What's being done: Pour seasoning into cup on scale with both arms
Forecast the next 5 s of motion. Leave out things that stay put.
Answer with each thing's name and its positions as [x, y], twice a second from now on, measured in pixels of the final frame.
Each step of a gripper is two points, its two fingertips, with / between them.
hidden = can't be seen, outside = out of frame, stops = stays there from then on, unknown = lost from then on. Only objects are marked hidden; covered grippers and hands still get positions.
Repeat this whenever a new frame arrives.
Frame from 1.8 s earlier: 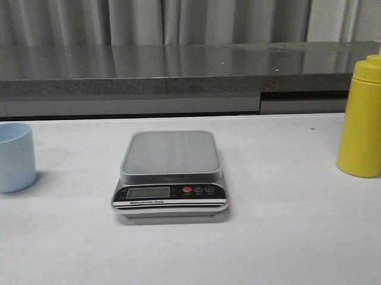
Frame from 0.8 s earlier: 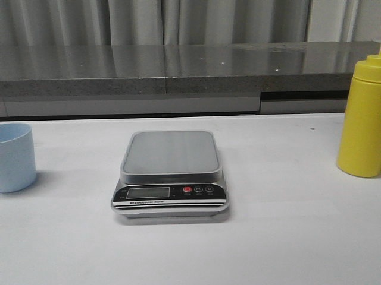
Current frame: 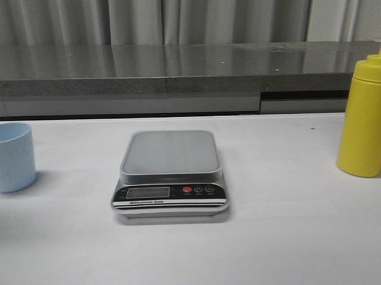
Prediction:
light blue cup: [10, 157] [10, 157] [10, 157] [13, 140] [15, 119] [45, 75] [146, 82] [169, 117] [170, 126] stops
robot's left gripper: outside outside outside/[0, 164] outside outside [16, 74]/[18, 74] [139, 75]/[141, 75] [159, 121]/[161, 121] [154, 121]/[165, 122] [154, 96]/[170, 96] [116, 49]/[117, 49]

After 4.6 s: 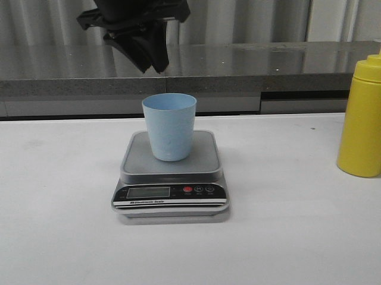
robot's left gripper: [154, 83]/[168, 84] [93, 41]/[93, 41] outside outside stops
robot's right gripper: outside outside outside outside outside outside outside outside outside [370, 144]/outside [369, 146]/outside

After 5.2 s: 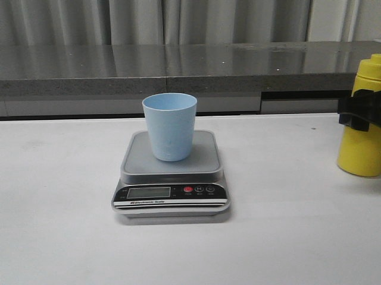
yellow squeeze bottle: [369, 114] [353, 77] [304, 40] [271, 46] [249, 36] [245, 36] [240, 36] [260, 29] [336, 26] [367, 64] [342, 84]
robot's right gripper: [369, 146]/outside [350, 116]/outside [306, 83]/[333, 63] [289, 93]/[296, 59] [273, 79]/[263, 44] [275, 79]/[257, 48] [265, 70]/[243, 42] [266, 83]/[270, 47] [344, 56]/[374, 37] [365, 99]/outside [341, 113]/[370, 115]

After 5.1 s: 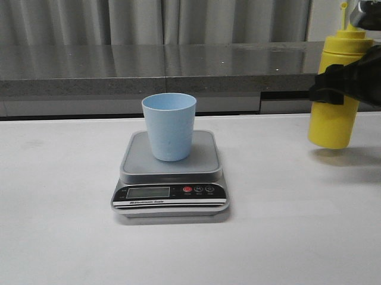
yellow squeeze bottle: [338, 88] [337, 105] [336, 108] stops
robot's right gripper: [338, 119]/[367, 120] [331, 136]/[365, 138] [338, 154]/[375, 155] [376, 135]/outside outside outside stops

